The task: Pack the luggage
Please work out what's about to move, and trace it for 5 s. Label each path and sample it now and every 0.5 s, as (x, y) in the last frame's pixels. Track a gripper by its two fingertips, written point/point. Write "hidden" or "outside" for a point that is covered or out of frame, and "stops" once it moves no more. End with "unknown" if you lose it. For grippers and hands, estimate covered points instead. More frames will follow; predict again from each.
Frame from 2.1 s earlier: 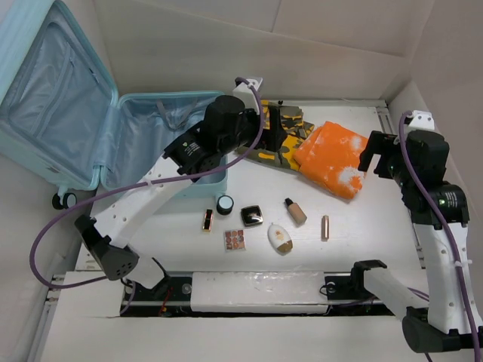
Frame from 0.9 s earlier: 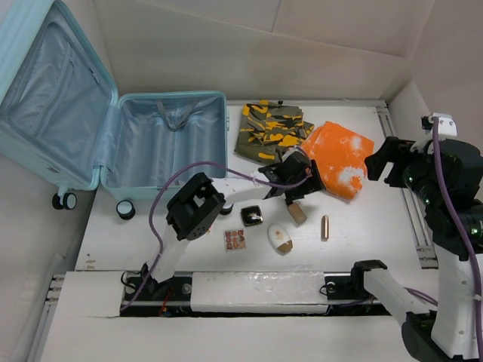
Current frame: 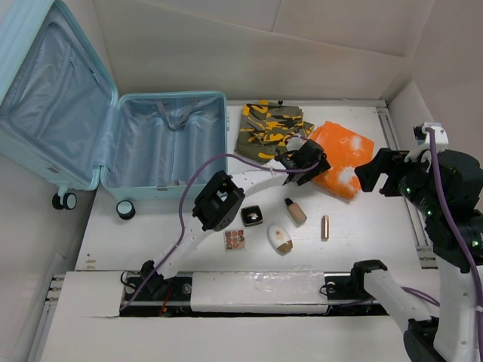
orange tie-dye garment: (335, 158) (338, 157) (322, 139) (253, 96) (188, 84) (186, 122) (180, 141) (172, 151) stops
robot's left gripper: (310, 178)/(327, 168) (319, 172)/(321, 171) (329, 134)/(332, 133) (232, 68)/(233, 65) (168, 65)/(168, 62) (177, 128)/(178, 125) (154, 158)/(156, 147) (159, 110)/(177, 94) (275, 149)/(279, 147) (262, 162)/(276, 149) (262, 167)/(273, 152)
robot's right gripper: (357, 167)/(384, 167) (354, 173)/(380, 171) (359, 163)/(386, 161) (356, 156)/(384, 154) (349, 151)/(376, 149) (346, 152)/(372, 149) (344, 152)/(369, 150) (336, 153)/(361, 150) (350, 159)/(361, 158) (342, 171)/(364, 168) (340, 175)/(362, 172)

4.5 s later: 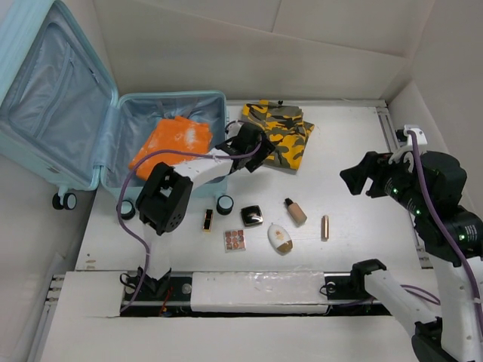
yellow and green camouflage garment: (273, 135) (274, 135) (275, 134) (280, 129) (259, 124) (212, 126) (193, 134) (178, 142) (179, 145) stops
robot's left gripper: (262, 162)/(276, 149) (262, 167)/(273, 152) (265, 160)/(269, 155) (271, 147)/(273, 146) (246, 110)/(248, 109) (185, 108)/(187, 107) (153, 129)/(155, 127) (135, 130)/(136, 128) (123, 118)/(131, 106) (218, 142)/(232, 139) (228, 181)/(244, 181)
robot's right gripper: (342, 171)/(363, 168) (340, 175)/(362, 172) (344, 179)/(365, 174) (342, 182)/(362, 174) (335, 173)/(355, 166) (331, 173)/(350, 164) (330, 173)/(348, 165) (325, 177)/(344, 171) (316, 185)/(333, 179) (305, 195)/(322, 190) (294, 218)/(314, 212)

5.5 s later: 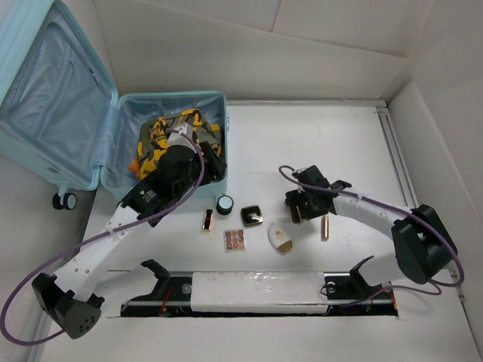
beige foundation bottle with black cap: (296, 211) (291, 201) (229, 144) (209, 143) (200, 146) stops
robot's left gripper: (207, 168)/(224, 163) (168, 162)/(180, 152) (164, 152)/(178, 143) (168, 177)/(183, 170) (185, 196)/(203, 191) (231, 157)/(254, 158) (222, 222)/(243, 221) (206, 230)/(224, 223) (200, 230)/(216, 224) (201, 222)/(214, 218) (212, 219)/(217, 217)
robot's right gripper: (294, 220)/(311, 215) (287, 208)/(295, 205) (229, 152)/(236, 148) (184, 142)/(199, 140) (248, 126)/(265, 122) (277, 166)/(295, 161) (311, 178)/(330, 173) (308, 191)/(323, 187) (304, 197)/(316, 192) (304, 198)/(316, 192) (302, 193)/(314, 187)

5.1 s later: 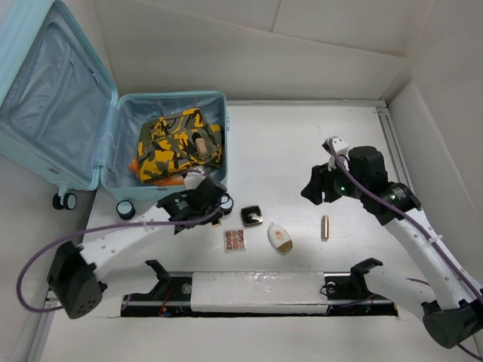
black and gold lipstick: (215, 216) (163, 123) hidden (169, 139) (169, 139) (169, 139) (169, 139) (169, 139) hidden (169, 139) (169, 139)
robot's left gripper: (212, 215)/(217, 213) (158, 136)/(163, 133) (164, 137)/(181, 128) (227, 223)/(247, 225) (228, 240)/(253, 239) (223, 244)/(248, 241) (226, 241)/(243, 239) (225, 220)/(243, 215) (151, 152)/(165, 140) (130, 160)/(147, 145) (155, 148)/(175, 137)
robot's right gripper: (302, 192)/(314, 187) (295, 187)/(306, 181) (302, 191)/(315, 185) (311, 193)/(328, 189) (307, 197)/(326, 192) (305, 199)/(324, 193) (305, 199)/(324, 193) (304, 199)/(323, 193) (297, 200)/(315, 193) stops

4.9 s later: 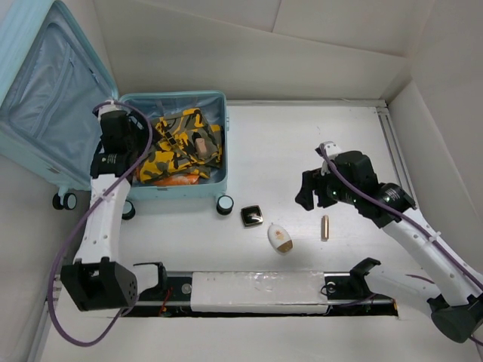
black square compact: (251, 216) (251, 216) hidden hidden hidden hidden hidden (153, 152) (153, 152) hidden hidden
robot's left gripper: (139, 145)/(158, 132) (242, 209)/(269, 211) (239, 222)/(267, 220) (240, 220)/(266, 218) (247, 216)/(265, 215) (228, 157)/(245, 149) (149, 144)/(162, 132) (146, 157)/(163, 142) (153, 138)/(173, 124) (164, 141)/(184, 132) (187, 131)/(211, 122)
robot's right gripper: (296, 199)/(314, 192) (306, 193)/(323, 189) (310, 196)/(333, 192) (309, 201)/(331, 196) (310, 204)/(331, 197) (306, 203)/(325, 197) (303, 205)/(323, 199) (296, 208)/(318, 201) (283, 243)/(302, 233) (275, 249)/(296, 238) (269, 247)/(288, 236)

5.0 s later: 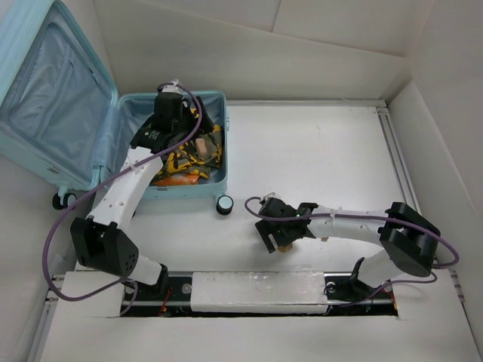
white sunscreen bottle with tan cap: (280, 238) (269, 230) (193, 150) (183, 150) (188, 150) stops
rose gold cosmetic tube: (325, 228) (325, 228) (325, 228) (325, 228) (325, 228) (325, 228) (325, 228) (325, 228) hidden (380, 185) hidden
robot's left gripper: (187, 131)/(211, 122) (160, 97)/(186, 87) (165, 114)/(190, 107) (178, 124)/(204, 120) (285, 171)/(311, 180) (309, 217)/(332, 228) (319, 225)/(337, 232) (321, 230)/(336, 235) (325, 227)/(341, 232) (290, 223)/(306, 226) (269, 221)/(284, 225)
robot's right gripper: (269, 247)/(288, 236) (262, 235)/(278, 228) (190, 159)/(206, 152) (201, 125)/(221, 125) (332, 130)/(357, 137) (357, 162)/(379, 168) (359, 178)/(363, 179) (342, 187)/(354, 185) (343, 188)/(359, 186) (372, 177)/(372, 177) (405, 183)/(405, 183)

